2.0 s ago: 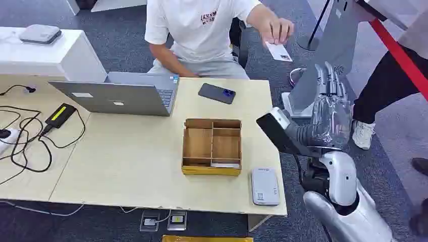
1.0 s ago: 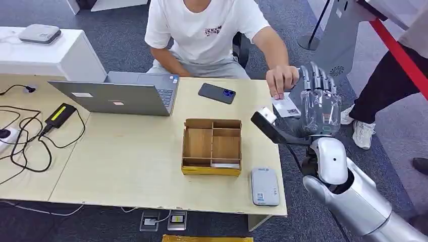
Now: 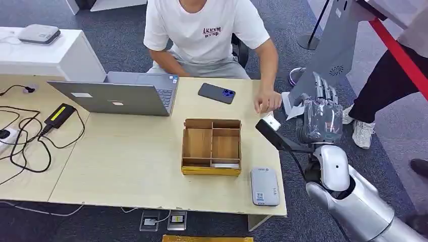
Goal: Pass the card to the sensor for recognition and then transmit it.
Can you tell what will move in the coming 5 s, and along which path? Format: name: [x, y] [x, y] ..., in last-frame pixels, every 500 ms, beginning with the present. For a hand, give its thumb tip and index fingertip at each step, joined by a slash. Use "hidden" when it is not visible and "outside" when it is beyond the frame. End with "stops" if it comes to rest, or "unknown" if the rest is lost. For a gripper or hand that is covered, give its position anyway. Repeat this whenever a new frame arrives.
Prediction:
white ID card: [295, 111] [288, 141] [278, 169] [275, 180] [275, 181] [274, 182] [274, 182] [276, 175] [291, 143] [285, 104] [271, 95]
robot hand: [299, 116]/[296, 102] [292, 143]/[285, 133] [283, 172]/[277, 162] [280, 183]/[275, 174] [281, 183]/[276, 175] [280, 185]/[276, 177] [278, 185]/[275, 178] [280, 179]/[276, 170] [294, 146]/[288, 137] [288, 109]/[282, 97] [274, 99]/[270, 86]
human hand: [257, 110]/[262, 112] [261, 112]/[273, 117] [261, 112]/[275, 117] [261, 112]/[275, 118] [261, 113]/[275, 117] [261, 113]/[275, 117] [261, 112]/[275, 117] [261, 113]/[275, 118] [269, 100]/[282, 109] [268, 84]/[278, 95] [265, 96]/[274, 92]

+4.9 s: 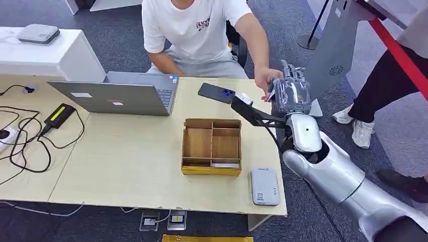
white ID card: [273, 94] [264, 96] [255, 98] [255, 105] [255, 110] stops
robot hand: [274, 98]/[270, 88] [272, 103]/[272, 78] [271, 108]/[273, 69] [256, 138]/[246, 99] [242, 175]/[232, 129] [230, 188]/[227, 141] [225, 184]/[226, 141] [223, 184]/[224, 143] [222, 185]/[220, 145] [223, 185]/[221, 147] [229, 185]/[228, 147]
human hand: [266, 96]/[276, 91] [259, 96]/[267, 95] [252, 96]/[259, 99] [253, 100]/[259, 102] [255, 101]/[261, 103] stops

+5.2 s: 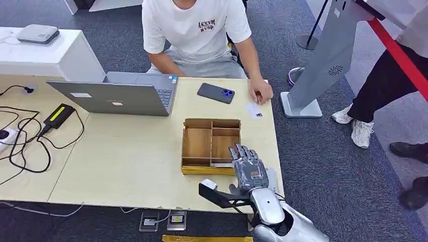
tan printed card: [225, 165] [225, 165] [225, 165] [225, 165] [225, 165] [225, 165] [225, 165] [226, 168] [226, 168] [225, 166] [236, 138]
robot hand: [231, 185]/[230, 148] [233, 186]/[233, 148] [235, 186]/[235, 149] [226, 179]/[225, 141] [222, 177]/[221, 140] [223, 175]/[220, 146] [223, 171]/[220, 156] [223, 171]/[219, 162] [223, 170]/[219, 160] [223, 168]/[219, 158] [236, 139]/[236, 126]

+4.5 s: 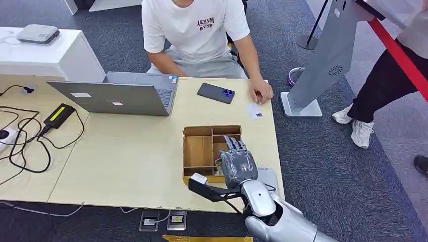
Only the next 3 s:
tan printed card: [225, 166] [236, 138] [246, 110] [257, 82] [241, 76] [224, 71] [211, 66]
robot hand: [223, 168]/[219, 158] [236, 139]/[236, 126] [250, 111]/[252, 94] [263, 82]/[269, 63] [255, 83]/[265, 55] [246, 83]/[260, 48] [239, 84]/[257, 41]
human hand: [256, 101]/[261, 103] [253, 96]/[258, 101] [250, 92]/[255, 100] [247, 88]/[251, 98] [236, 79]/[237, 88] [224, 71]/[223, 78] [215, 64]/[212, 70]

